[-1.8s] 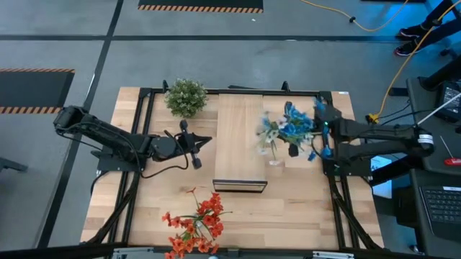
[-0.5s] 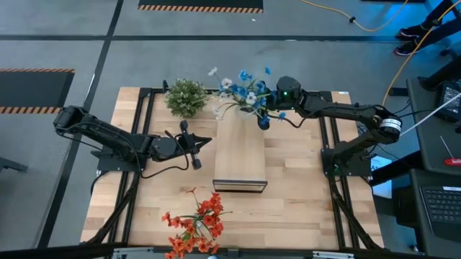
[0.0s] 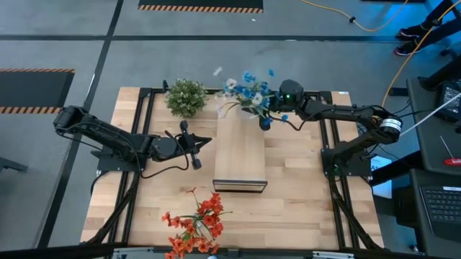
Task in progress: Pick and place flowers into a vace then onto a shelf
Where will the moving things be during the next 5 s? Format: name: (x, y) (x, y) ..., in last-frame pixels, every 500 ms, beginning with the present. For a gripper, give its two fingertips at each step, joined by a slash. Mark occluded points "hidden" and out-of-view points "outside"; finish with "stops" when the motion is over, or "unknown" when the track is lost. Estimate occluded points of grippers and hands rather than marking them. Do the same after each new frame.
robot's left gripper: (212, 139)/(212, 139) (212, 139)/(212, 139) (211, 139)/(211, 139) (211, 139)/(211, 139) (211, 139)/(211, 139) (204, 148)/(204, 148) (199, 161)/(199, 162) (200, 158)/(200, 169) (204, 161)/(202, 175) (193, 182)/(189, 195) (187, 201)/(183, 214)
robot's right gripper: (242, 108)/(243, 104) (243, 109)/(243, 105) (242, 112)/(243, 103) (244, 111)/(245, 101) (255, 115)/(255, 104) (274, 122)/(275, 118) (277, 138)/(277, 138) (276, 139)/(276, 139) (276, 139)/(276, 139) (277, 143)/(276, 143) (277, 146)/(277, 145)

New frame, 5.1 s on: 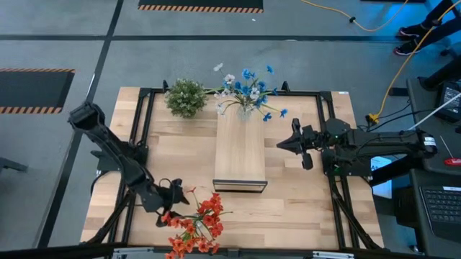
robot's left gripper: (189, 204)/(185, 217) (188, 211)/(183, 223) (188, 210)/(184, 222) (190, 206)/(187, 221) (193, 200)/(191, 217) (189, 207)/(185, 223) (188, 210)/(182, 226) (196, 208)/(190, 225) (200, 214)/(193, 231) (203, 215)/(195, 232) (204, 217)/(197, 234)
robot's right gripper: (277, 146)/(277, 146) (278, 150)/(278, 150) (278, 150)/(278, 150) (278, 150)/(278, 150) (277, 149)/(277, 149) (275, 142)/(275, 142) (272, 141)/(272, 141) (268, 141)/(268, 141) (266, 142)/(266, 142) (267, 147)/(267, 147) (267, 147)/(267, 147)

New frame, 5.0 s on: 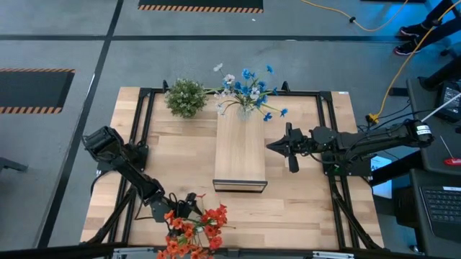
vase of red flowers: (196, 232) (196, 232) (196, 228) (185, 213) (174, 189) (186, 161) (195, 149) (217, 150) (230, 149) (239, 148) (240, 145)
robot's left gripper: (204, 217)/(197, 234) (204, 218)/(198, 232) (204, 215)/(197, 230) (195, 198)/(191, 213) (189, 173)/(188, 189) (198, 153)/(200, 168) (206, 146)/(208, 161) (224, 145)/(224, 159) (236, 144)/(236, 158) (241, 144)/(241, 159) (241, 144)/(241, 158)
robot's right gripper: (267, 147)/(267, 147) (267, 147)/(267, 147) (267, 147)/(267, 147) (267, 147)/(267, 147) (267, 147)/(267, 147) (267, 152)/(267, 152) (269, 159)/(269, 159) stops

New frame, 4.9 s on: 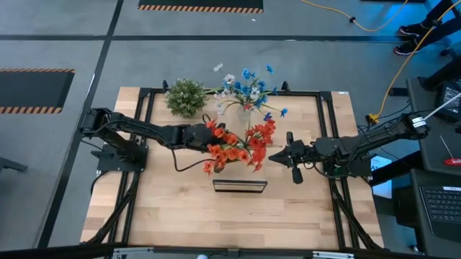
robot's left gripper: (241, 144)/(241, 159) (241, 146)/(240, 161) (241, 146)/(240, 161) (241, 146)/(240, 161) (240, 144)/(239, 161) (230, 142)/(229, 159) (211, 135)/(212, 146) (192, 130)/(192, 132) (183, 127)/(183, 127) (180, 128)/(180, 128) (180, 129)/(180, 129)
robot's right gripper: (269, 159)/(269, 159) (269, 160)/(269, 159) (269, 160)/(269, 159) (269, 160)/(269, 159) (269, 160)/(269, 159) (269, 160)/(269, 159) (271, 156)/(271, 156) (286, 143)/(286, 143) (304, 138)/(304, 138) (297, 142)/(297, 142) (292, 147)/(292, 147)

